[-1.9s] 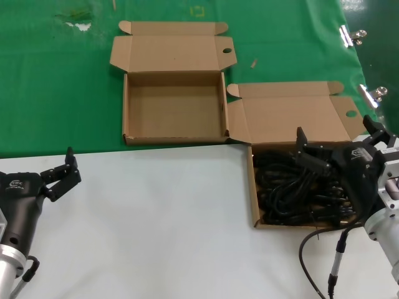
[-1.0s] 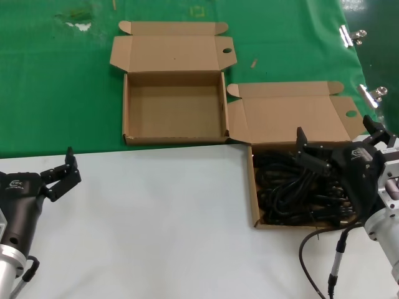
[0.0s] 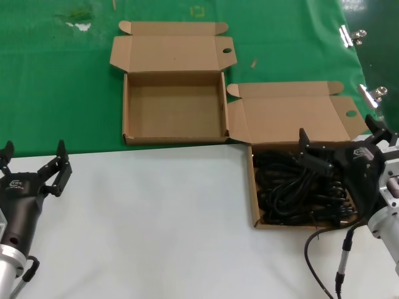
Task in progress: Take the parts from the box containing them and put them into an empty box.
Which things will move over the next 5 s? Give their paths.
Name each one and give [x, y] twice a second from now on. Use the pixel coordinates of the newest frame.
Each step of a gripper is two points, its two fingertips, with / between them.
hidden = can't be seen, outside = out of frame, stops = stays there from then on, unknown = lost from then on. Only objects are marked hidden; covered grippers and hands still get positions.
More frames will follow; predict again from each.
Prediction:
robot's left gripper: [7, 144]/[62, 144] [23, 140]/[50, 140] [33, 138]/[40, 138] stops
robot's right gripper: [303, 131]/[366, 117] [287, 129]/[347, 100] [277, 135]/[319, 79] [297, 178]/[297, 109] [330, 181]/[300, 128] [330, 184]/[295, 138] [326, 184]/[294, 141] [318, 181]/[293, 147] [315, 184]/[299, 163] [313, 184]/[308, 178] [315, 183]/[313, 180]

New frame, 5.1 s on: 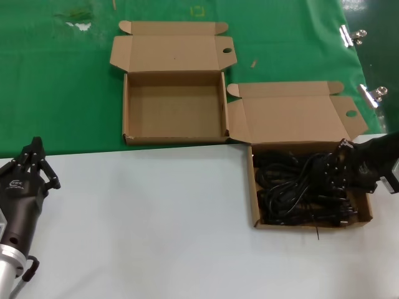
bundled black power cable: [302, 184] [303, 183] [301, 183] [300, 181] [290, 159] [280, 136] [269, 114] [235, 104] [201, 94] [179, 93] [175, 105]
robot's right gripper: [316, 183]/[314, 179] [317, 186]/[309, 176] [310, 188]/[293, 164] [305, 187]/[292, 169] [303, 185]/[297, 176] [294, 162]/[291, 155] [272, 118]/[270, 110] [216, 96]/[215, 89] [182, 94]/[181, 87] [182, 94]/[181, 88] [177, 98]/[176, 92]

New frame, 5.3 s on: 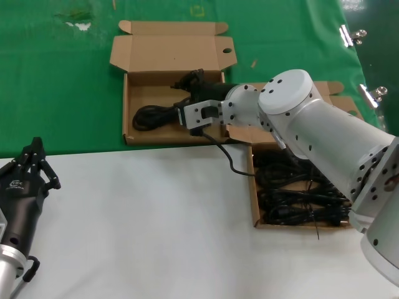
robot's left gripper: [35, 138]/[39, 138] [35, 138]/[39, 138] [35, 138]/[39, 138] [35, 138]/[39, 138] [35, 138]/[39, 138] [35, 138]/[39, 138] [32, 139]/[41, 139] [23, 140]/[49, 140] [8, 144]/[61, 144] outside/[67, 147] outside/[69, 148]
robot's right gripper: [175, 102]/[173, 91] [176, 104]/[173, 81] [183, 97]/[183, 52] [222, 98]/[233, 42] [272, 114]/[295, 56] [296, 133]/[328, 76] [286, 131]/[323, 76] [274, 127]/[319, 78] [271, 123]/[325, 83] [278, 123]/[338, 94] [293, 127]/[356, 111]

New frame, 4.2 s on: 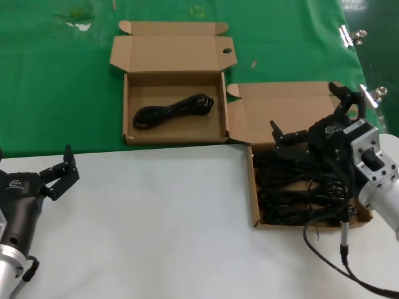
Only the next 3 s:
robot's right gripper: [273, 123]/[329, 86] [283, 124]/[344, 100] [299, 130]/[363, 118] stops

